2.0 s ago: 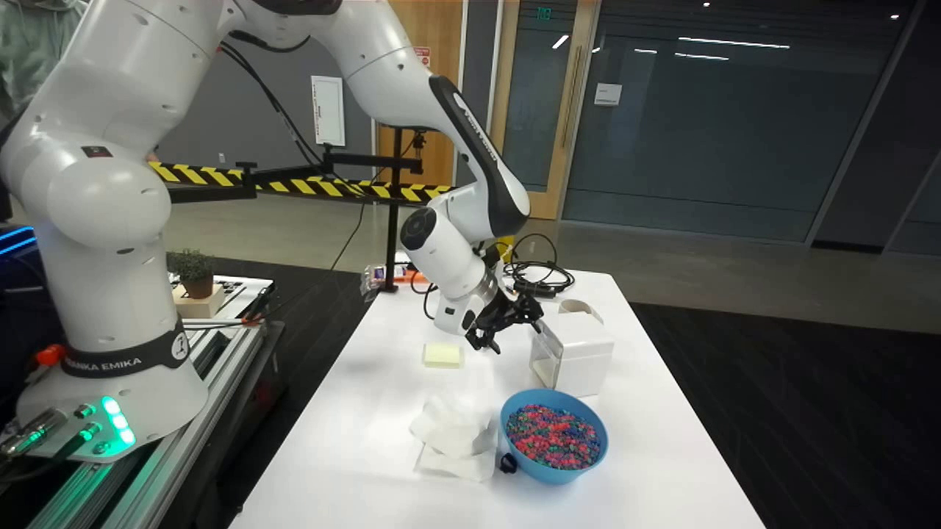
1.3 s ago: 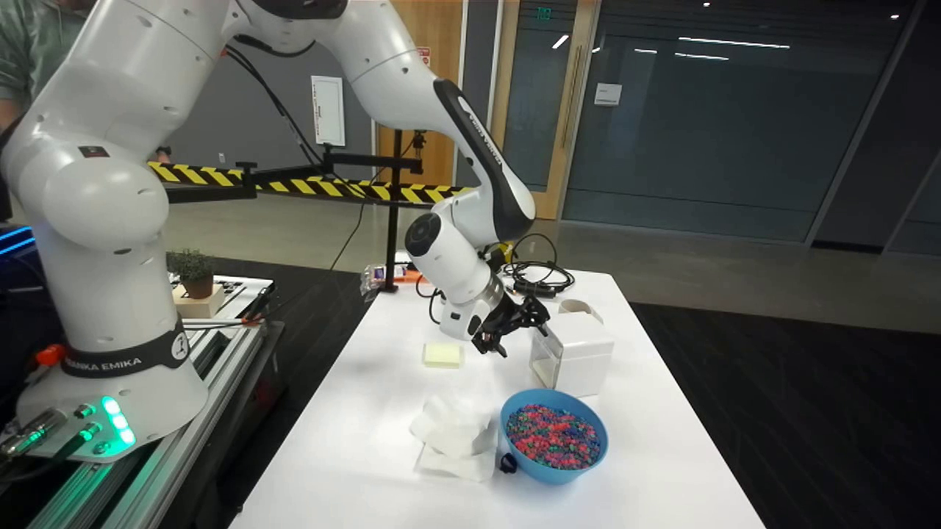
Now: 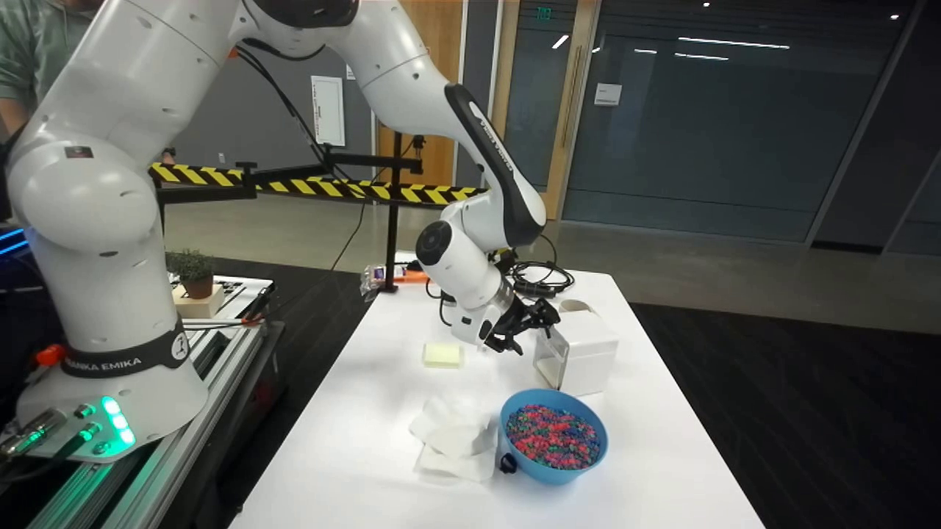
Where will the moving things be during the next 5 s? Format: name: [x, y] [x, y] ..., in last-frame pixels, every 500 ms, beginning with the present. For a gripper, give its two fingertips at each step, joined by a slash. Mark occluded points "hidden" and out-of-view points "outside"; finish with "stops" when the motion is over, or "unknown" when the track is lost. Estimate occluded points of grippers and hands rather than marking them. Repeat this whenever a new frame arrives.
gripper: [521, 351]/[549, 337] [524, 356]/[532, 353] [520, 355]/[536, 347] [513, 347]/[547, 330] [511, 347]/[547, 329] [511, 345]/[547, 327] [516, 342]/[552, 324] [519, 347]/[555, 329] [518, 354]/[555, 337] [526, 351]/[559, 335] [544, 346]/[558, 339]

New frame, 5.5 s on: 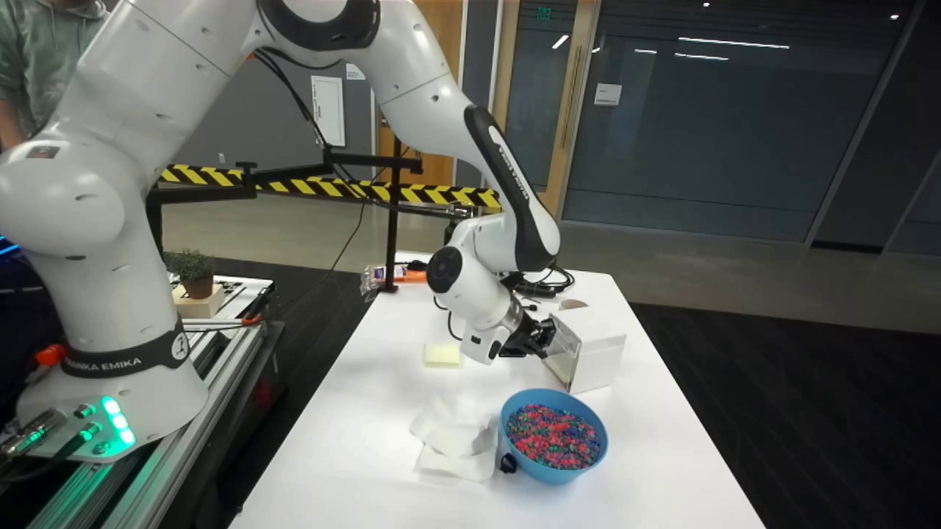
gripper: [542, 354]/[542, 354] [532, 355]/[544, 350] [526, 347]/[556, 332] [530, 344]/[566, 326] [529, 345]/[565, 325] [531, 347]/[565, 325] [529, 342]/[563, 319] [527, 346]/[560, 322] [531, 360]/[565, 335] stops

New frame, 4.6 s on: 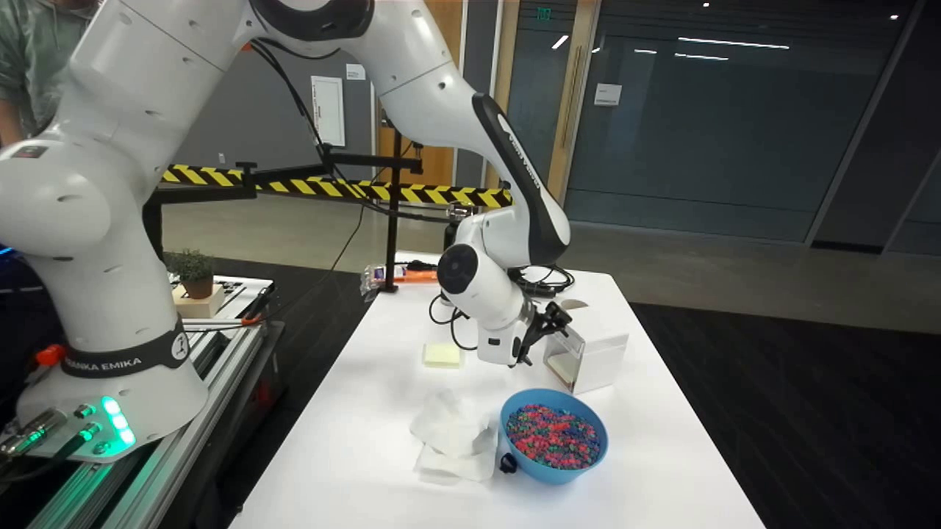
gripper: [529, 361]/[563, 335] [529, 358]/[562, 332] [525, 354]/[557, 328] [531, 356]/[556, 337] [530, 362]/[550, 346] [529, 347]/[561, 321] [530, 344]/[562, 319] [535, 343]/[568, 318] [549, 352]/[584, 329] [549, 352]/[584, 328] [541, 350]/[576, 327]

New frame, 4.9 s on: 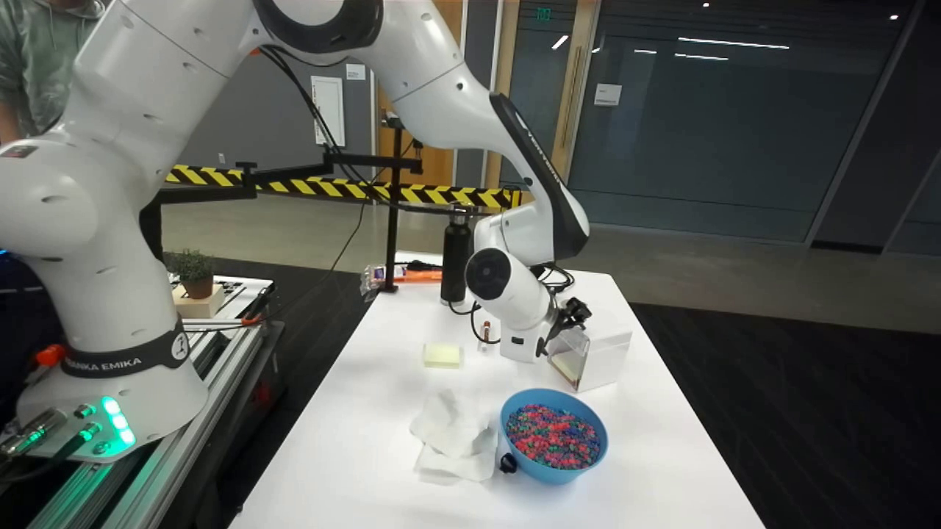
gripper: [545, 351]/[579, 328] [527, 336]/[562, 314] [515, 314]/[549, 293] [511, 308]/[545, 286] [513, 310]/[546, 288] [521, 327]/[553, 300] [527, 343]/[559, 313] stops

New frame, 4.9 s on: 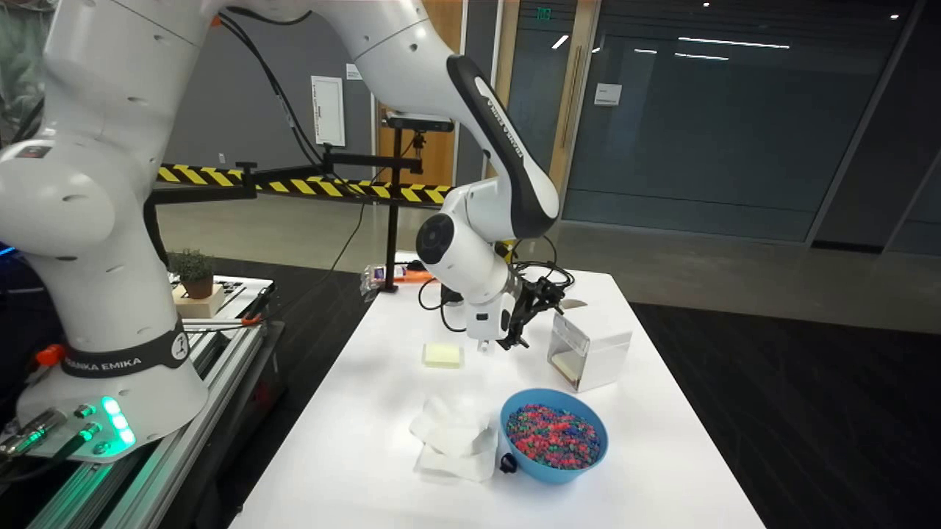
gripper: [526, 343]/[558, 314] [526, 343]/[558, 314] [526, 343]/[558, 314] [526, 343]/[558, 314] [518, 346]/[549, 317] [502, 339]/[530, 309] [504, 316]/[528, 286] [525, 303]/[548, 273] [525, 304]/[548, 274] [541, 308]/[564, 276] [559, 323]/[584, 289]

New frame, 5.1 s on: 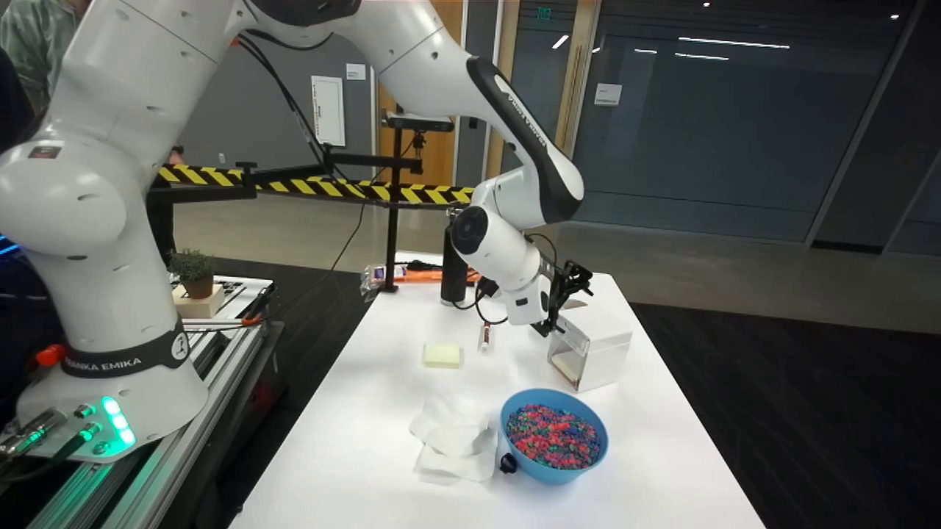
gripper: [561, 329]/[587, 296] [553, 350]/[581, 315] [538, 359]/[565, 324] [522, 358]/[547, 324] [513, 342]/[535, 309] [527, 327]/[547, 295] [545, 326]/[567, 292] [548, 334]/[571, 301] [547, 339]/[571, 305] [544, 346]/[568, 313] [543, 349]/[567, 315]

